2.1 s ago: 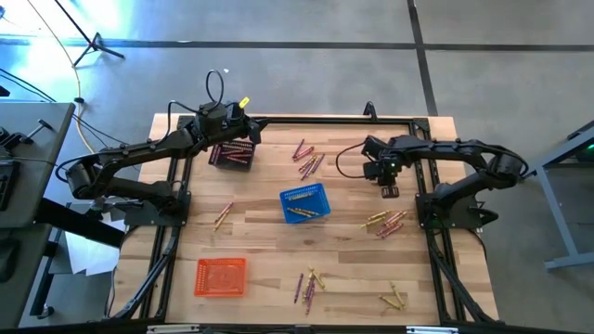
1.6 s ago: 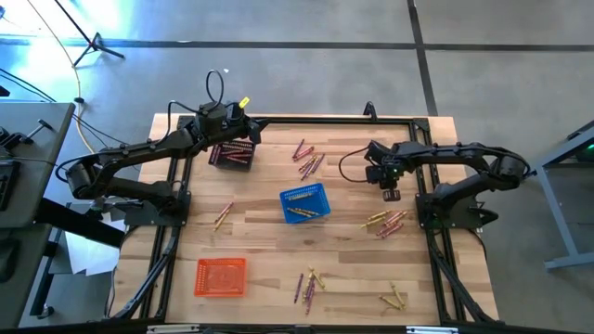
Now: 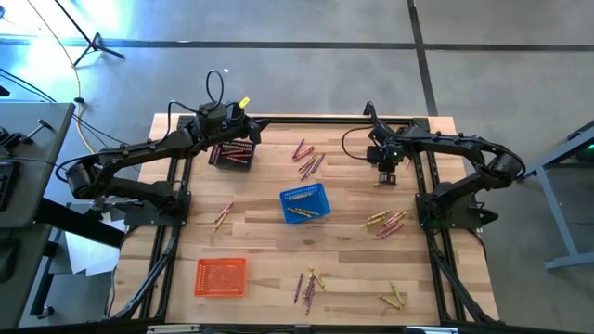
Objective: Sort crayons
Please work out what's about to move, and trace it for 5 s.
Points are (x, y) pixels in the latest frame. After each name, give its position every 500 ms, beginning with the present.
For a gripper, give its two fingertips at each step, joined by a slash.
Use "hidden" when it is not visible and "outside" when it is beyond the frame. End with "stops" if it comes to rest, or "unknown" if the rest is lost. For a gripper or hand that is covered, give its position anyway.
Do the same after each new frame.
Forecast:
yellow crayon: (385, 183) (385, 183) (385, 183) (385, 183) (385, 183) (385, 183) (385, 183) (385, 183) (385, 184) hidden (332, 170)
robot's right gripper: (380, 168)/(380, 165) (381, 162)/(382, 159) (380, 151)/(381, 147) (372, 151)/(373, 147) (383, 154)/(384, 151) (396, 187)/(396, 183) (391, 187)/(391, 184) (386, 186)/(386, 183) (385, 189)/(385, 186) (384, 185)/(384, 185) (336, 169)/(336, 169)

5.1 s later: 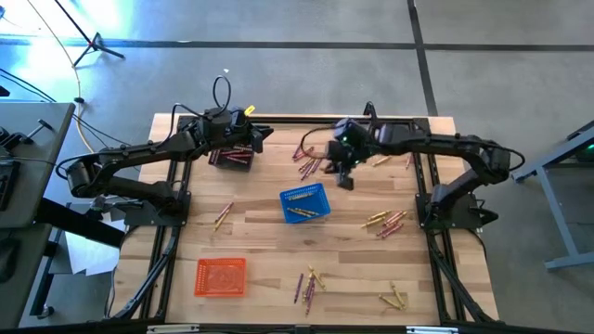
yellow crayon: (332, 170) (306, 195) (302, 203) (302, 208) stops
robot's left gripper: (271, 128)/(274, 130) (270, 129)/(273, 132) (270, 129)/(273, 132) (270, 128)/(273, 131) (272, 128)/(275, 131) (287, 147)/(290, 150) (302, 151)/(304, 154) stops
robot's right gripper: (325, 172)/(325, 172) (305, 199)/(305, 198) (305, 199)/(305, 198) (307, 199)/(309, 194) (344, 167)/(346, 162) (361, 155)/(364, 150) (362, 153)/(364, 148) (360, 152)/(362, 147) (358, 151)/(360, 146) (371, 149)/(373, 144) (382, 165)/(382, 161)

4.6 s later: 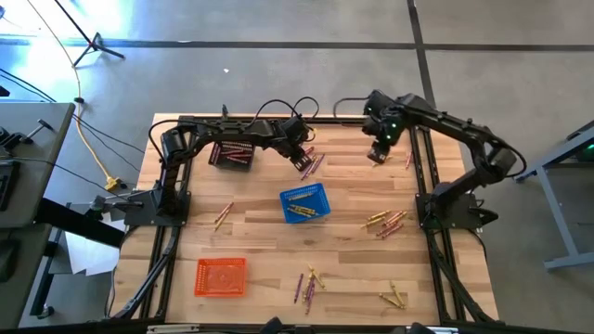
yellow crayon: (382, 161) (382, 161) (382, 161) (382, 161) (382, 161) hidden hidden (303, 198) stops
robot's left gripper: (300, 153)/(303, 157) (300, 153)/(302, 157) (300, 153)/(303, 156) (300, 154)/(303, 157) (300, 155)/(303, 158) (301, 158)/(304, 162) (293, 164)/(296, 167) (284, 169)/(286, 173) (284, 166)/(286, 171) (243, 180)/(246, 185) (213, 203)/(218, 206)
robot's right gripper: (377, 154)/(379, 150) (384, 169)/(384, 164) (382, 166)/(380, 161) (380, 166)/(378, 161) (380, 167)/(380, 167) (363, 157)/(363, 157) (323, 171)/(323, 171) (304, 197)/(304, 197) (307, 200)/(309, 195) (333, 203)/(334, 198) (339, 202)/(339, 196)

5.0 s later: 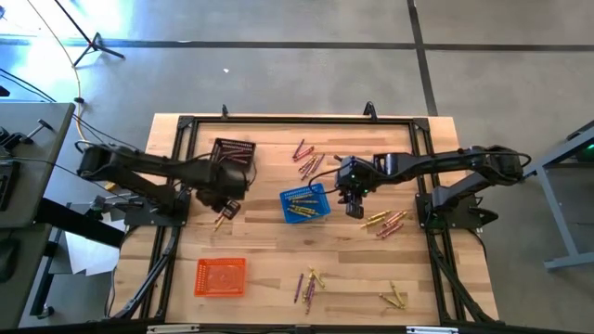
pink crayon: (224, 212) hidden hidden hidden hidden hidden (226, 211) (228, 210) (232, 209) stops
robot's left gripper: (213, 203)/(218, 206) (215, 214)/(219, 217) (214, 215)/(218, 218) (220, 213)/(225, 215) (221, 212)/(226, 215) (222, 213)/(227, 216) (225, 212)/(229, 214) (225, 209)/(230, 211) (234, 212)/(239, 214) (234, 203)/(240, 206) (232, 203)/(236, 204)

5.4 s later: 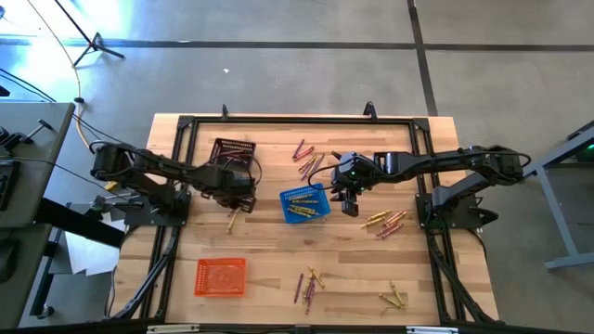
pink crayon: (236, 206) hidden hidden hidden hidden (233, 152) stops
yellow crayon: (232, 221) (232, 221) (232, 221) (232, 221) (232, 221) (232, 221) (233, 221) (234, 222) (256, 206) (298, 186) (313, 196)
robot's left gripper: (236, 202)/(237, 202) (256, 165)/(256, 165) (237, 146)/(237, 146) (238, 151)/(243, 153) (259, 206)/(262, 208) (234, 219)/(238, 222) (229, 222)/(234, 224) (228, 224)/(231, 225) (258, 208)/(258, 209) (295, 185)/(295, 185) (308, 203)/(310, 204)
robot's right gripper: (331, 200)/(331, 194) (331, 199)/(332, 194) (331, 199)/(332, 193) (331, 197)/(332, 191) (336, 200)/(336, 194) (338, 201)/(337, 195) (338, 202)/(337, 196) (337, 203)/(337, 197) (341, 206)/(340, 200) (345, 208)/(344, 203) (349, 214)/(347, 209)

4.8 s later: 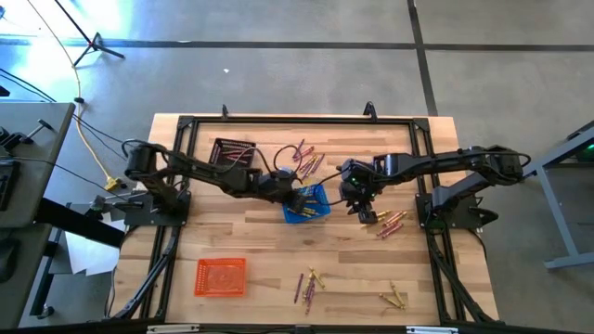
yellow crayon: (311, 193) (315, 199) stops
robot's left gripper: (307, 199)/(307, 200) (309, 205)/(311, 208) (291, 229)/(292, 234) (281, 240)/(284, 245) (300, 256)/(304, 260) (302, 276)/(307, 279) (297, 289)/(303, 291) (296, 294)/(302, 296) (293, 291)/(299, 293) (298, 289)/(298, 289) (295, 273)/(295, 273)
robot's right gripper: (349, 213)/(348, 208) (346, 215)/(345, 209) (340, 222)/(341, 217) (342, 220)/(344, 214) (370, 214)/(370, 208) (369, 211)/(368, 205) (366, 212)/(365, 205) stops

